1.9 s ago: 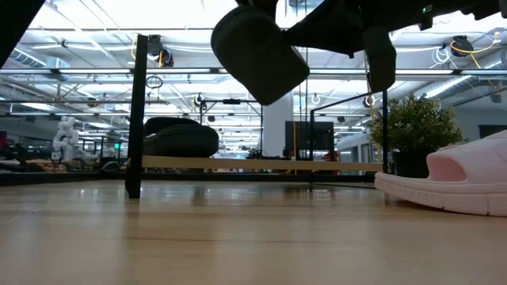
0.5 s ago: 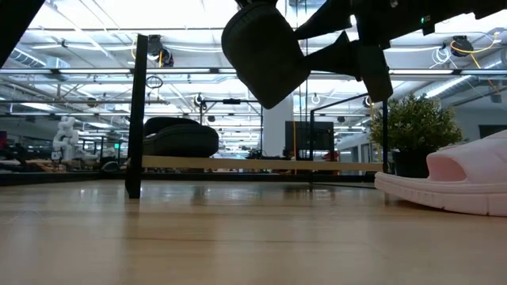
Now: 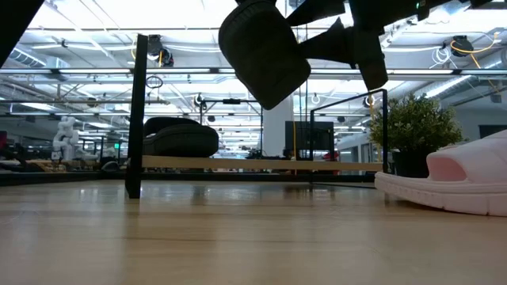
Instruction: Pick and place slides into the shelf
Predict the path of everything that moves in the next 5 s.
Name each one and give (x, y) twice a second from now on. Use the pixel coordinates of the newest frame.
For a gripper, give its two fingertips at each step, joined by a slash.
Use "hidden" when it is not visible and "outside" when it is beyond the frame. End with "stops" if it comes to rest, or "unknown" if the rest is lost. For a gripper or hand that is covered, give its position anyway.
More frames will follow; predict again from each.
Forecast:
black slide sandal: (265, 54) (265, 55) (266, 52) (268, 48) (272, 47) (277, 51) (280, 48) (290, 28) (299, 21) (307, 14) (304, 7)
robot's left gripper: (273, 41)/(273, 41) (277, 40)/(277, 40) (280, 40)/(280, 40) (284, 37)/(284, 37) (294, 24)/(294, 24) (293, 10)/(295, 13) outside outside outside outside outside
robot's right gripper: (290, 48)/(288, 22) (286, 60)/(282, 35) (280, 48)/(279, 36) (285, 41)/(285, 35) (295, 35)/(295, 31) (295, 37)/(295, 33) (298, 34)/(298, 30) (315, 16)/(315, 11) (325, 20)/(325, 15) outside outside

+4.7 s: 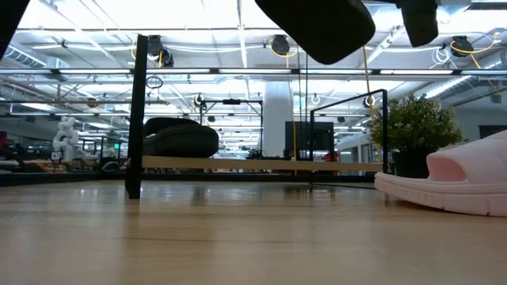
black slide sandal: (311, 11) (300, 4) (294, 0) (290, 3) (279, 16) (278, 32) stops
robot's left gripper: outside outside outside outside outside outside (290, 1)/outside (284, 13)/(289, 8) (279, 22)/(283, 17) (288, 27)/(292, 21) (304, 23)/(304, 23)
robot's right gripper: outside outside outside outside (294, 4)/(295, 0) (290, 28)/(290, 24) (287, 30)/(287, 26) stops

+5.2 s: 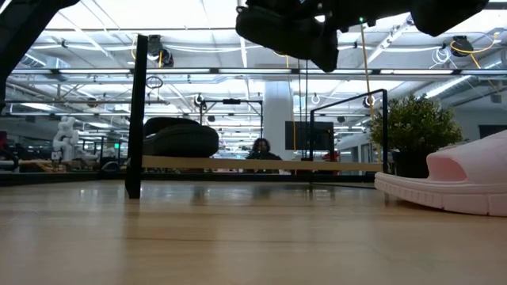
black slide sandal: (277, 33) (261, 6) hidden hidden hidden (289, 5) (295, 43) (296, 75) (295, 71) (291, 54) (288, 60)
robot's left gripper: (307, 19)/(307, 19) outside outside outside outside outside (303, 25)/(303, 25) (297, 47)/(297, 47) (296, 37)/(296, 37) (299, 35)/(299, 33) (289, 41)/(289, 40)
robot's right gripper: (286, 30)/(289, 19) (318, 25)/(321, 6) outside outside outside outside outside outside outside stops

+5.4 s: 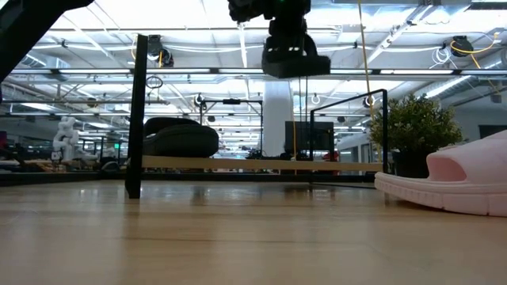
black slide sandal: (295, 59) (299, 57) (303, 45) (295, 51) (289, 57) (307, 57) (290, 52) (272, 64) (256, 61) (257, 59) (263, 59)
robot's left gripper: (292, 37)/(292, 36) (296, 37)/(295, 33) (294, 25)/(292, 21) (289, 30)/(288, 26) (286, 34)/(285, 29) (301, 38)/(300, 34) (292, 39)/(291, 35) (275, 58)/(275, 55) (262, 52)/(263, 49) (262, 52)/(264, 49) (271, 54)/(272, 52)

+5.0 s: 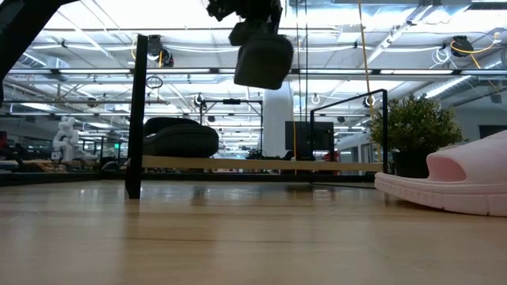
black slide sandal: (263, 59) (275, 59) (276, 57) (288, 52) (301, 46) (314, 39) (317, 36) (321, 35) (322, 35) (327, 32) (331, 30)
robot's left gripper: (271, 54)/(272, 52) (280, 52)/(280, 49) (281, 51)/(281, 48) (293, 43)/(293, 40) (298, 42)/(299, 39) (314, 30)/(314, 27) (323, 23)/(323, 20) (327, 22)/(327, 18) (330, 21)/(330, 18) (336, 16)/(336, 13) (337, 14)/(338, 10)
robot's right gripper: outside outside outside outside outside (365, 15)/(363, 17) (357, 7)/(357, 11) (349, 20)/(352, 21) (340, 24)/(344, 24) (339, 32)/(344, 31) (340, 30)/(341, 30)

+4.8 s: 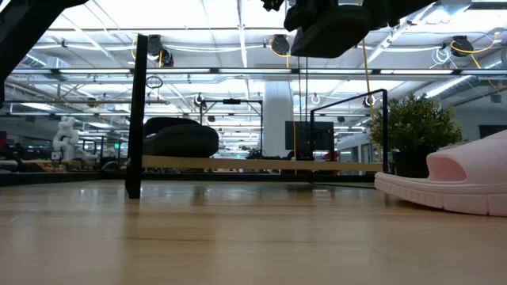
black slide sandal: (330, 30) (333, 30) (337, 31) (341, 36) (327, 27) (284, 34) (255, 59) (249, 85) (242, 86) (234, 100) (232, 118)
robot's left gripper: (337, 14)/(337, 10) (338, 13)/(339, 10) (343, 1)/outside outside outside outside outside outside outside stops
robot's right gripper: (339, 31)/(343, 31) (340, 29)/(340, 29) (346, 21)/(346, 21) (346, 24)/(346, 24) (340, 11)/(340, 11) (306, 1)/(306, 1) (267, 42)/(267, 42) (254, 79)/(254, 79) (252, 78)/(252, 78) (234, 88)/(234, 88) (239, 97)/(239, 97)

